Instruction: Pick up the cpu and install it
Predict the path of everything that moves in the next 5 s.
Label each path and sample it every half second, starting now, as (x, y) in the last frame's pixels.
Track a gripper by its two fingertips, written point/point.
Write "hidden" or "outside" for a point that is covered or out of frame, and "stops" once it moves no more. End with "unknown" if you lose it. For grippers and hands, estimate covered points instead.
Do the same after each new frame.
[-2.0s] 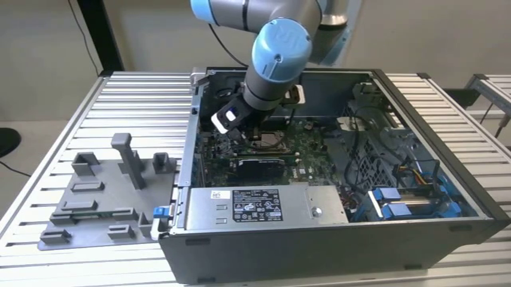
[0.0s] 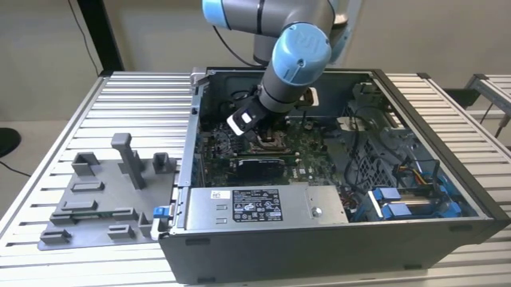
gripper: (256, 129)/(256, 129) (258, 129)/(258, 129) (259, 130)/(259, 130) (259, 129)/(259, 129) (259, 127)/(259, 127) (255, 122)/(255, 122) (247, 118)/(247, 118) stops

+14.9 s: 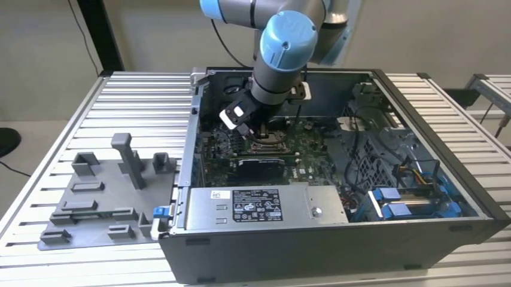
gripper: (252, 129)/(252, 129) (252, 129)/(252, 129) (254, 129)/(254, 129) (256, 130)/(256, 130) (257, 130)/(257, 130) (258, 130)/(258, 130) (260, 131)/(260, 131) stops

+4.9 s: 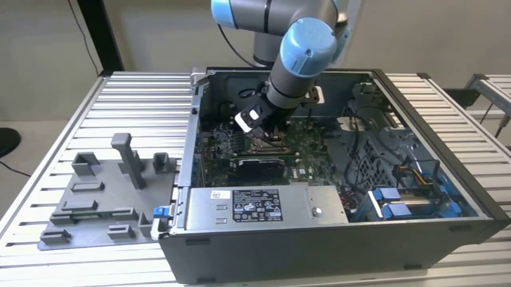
gripper: (263, 132)/(263, 132) (263, 131)/(263, 131) (263, 129)/(263, 129) (263, 129)/(263, 129) (262, 128)/(262, 128) (263, 122)/(263, 122) (259, 118)/(259, 118) (254, 118)/(254, 118) stops

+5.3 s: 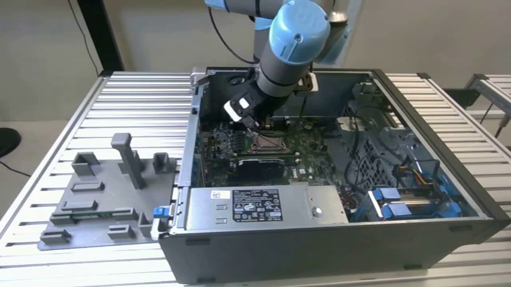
gripper: (255, 119)/(255, 119) (255, 119)/(255, 119) (255, 121)/(255, 121) (255, 121)/(255, 121) (255, 122)/(255, 122) (256, 123)/(256, 123) (256, 125)/(256, 125) (258, 126)/(258, 126) stops

